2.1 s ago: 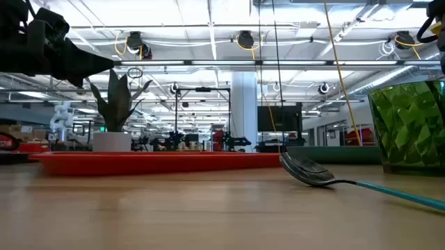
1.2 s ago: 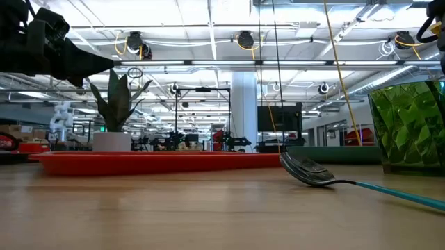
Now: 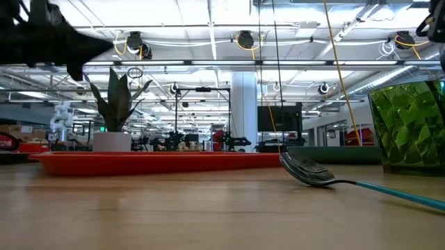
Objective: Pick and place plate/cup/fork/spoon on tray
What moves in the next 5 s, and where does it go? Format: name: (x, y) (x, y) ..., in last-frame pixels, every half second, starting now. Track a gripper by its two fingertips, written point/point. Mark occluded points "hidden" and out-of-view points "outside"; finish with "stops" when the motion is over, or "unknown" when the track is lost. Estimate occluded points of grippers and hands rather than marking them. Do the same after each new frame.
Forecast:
robot's left gripper: (114, 45)/(114, 43) outside outside outside outside outside outside outside outside outside outside

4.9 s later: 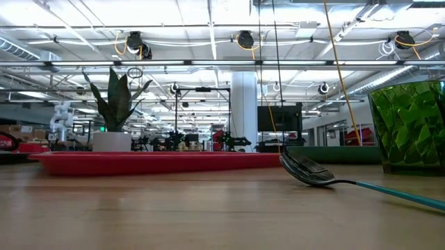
red tray: (163, 163) (163, 163) (163, 163) (163, 163) (163, 163) (163, 163) (163, 163) (164, 163) (165, 163) (168, 163) (181, 158)
robot's left gripper: outside (108, 6)/outside (107, 29)/(99, 11) (95, 26)/(115, 13) (82, 64)/(108, 47) (38, 121)/(72, 112) (1, 146)/(43, 141) (32, 161)/(68, 151) (32, 163)/(55, 157) (42, 160)/(50, 158) (56, 154)/(63, 151)

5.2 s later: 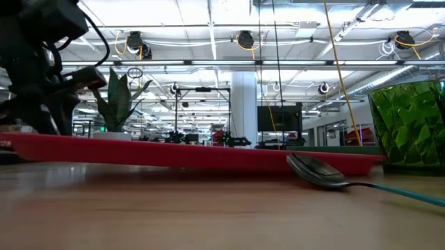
red tray: (189, 155) (194, 156) (203, 154) (220, 148) (229, 154) (234, 167) (234, 168) (243, 169) (253, 169) stops
spoon with teal handle: (369, 184) (380, 187) (383, 190) (391, 196) stops
green faceted cup: (414, 128) (414, 128) (414, 128) (415, 128) (421, 128) (424, 128) (424, 128) (429, 128) (434, 128) stops
robot's left gripper: (61, 147)/(68, 144) (72, 147)/(79, 144) (79, 147)/(84, 145) (99, 132)/(104, 129) (101, 138)/(106, 135) (94, 147)/(103, 143) (112, 140)/(119, 135) (101, 157)/(108, 154) (120, 146)/(126, 142) (116, 155)/(122, 152) (113, 163)/(120, 161)

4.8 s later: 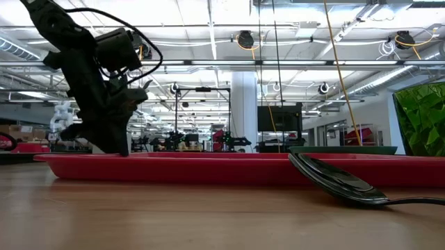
red tray: (254, 169) (249, 170) (250, 169) (257, 168) (246, 171) (238, 169) (228, 169) (217, 168) (215, 167) (220, 167) (229, 167)
spoon with teal handle: (391, 196) (391, 197) (391, 197) (391, 197) (395, 204) stops
robot's left gripper: (118, 161)/(125, 157) (115, 163)/(119, 161) (114, 163)/(118, 161) (108, 164)/(113, 162) (94, 168)/(100, 166) (91, 169)/(98, 167) (89, 169)/(96, 167) (91, 162)/(101, 159) (89, 162)/(103, 157) (90, 161)/(104, 156) (94, 152)/(107, 146)

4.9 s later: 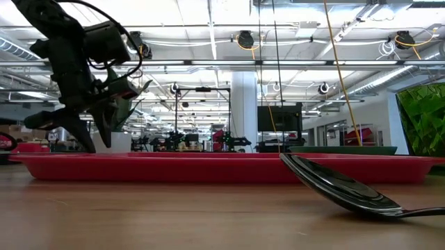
dark green plate: (343, 155) (343, 155) (343, 155) (343, 155) (343, 155) (343, 155) (343, 155) (343, 155) (343, 155) (353, 149) (381, 147)
robot's left gripper: (94, 152)/(108, 147) (60, 146)/(74, 142) outside outside outside outside outside outside outside outside outside
robot's right gripper: outside outside outside (278, 13)/(289, 22) (330, 87)/(346, 89) (354, 114)/(362, 115) (365, 127)/(368, 127) (371, 142)/(371, 140) (370, 149)/(369, 147) (374, 150)/(374, 149) (386, 139)/(386, 139)

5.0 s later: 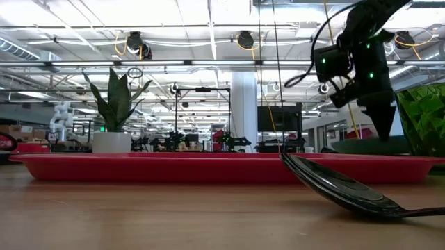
dark green plate: (381, 147) (328, 94) (293, 94) (257, 93) (228, 115) (215, 143) (213, 149) (213, 149) (213, 149) (213, 149) (219, 149)
robot's right gripper: (386, 139)/(386, 139) (322, 71)/(322, 71) (267, 45)/(267, 45) (226, 35)/(226, 35) (203, 43)/(204, 45) (199, 55)/(209, 68) (254, 93)/(262, 97) (260, 119)/(268, 122) (265, 131)/(273, 134) (266, 141)/(275, 144) (278, 144)/(285, 145)

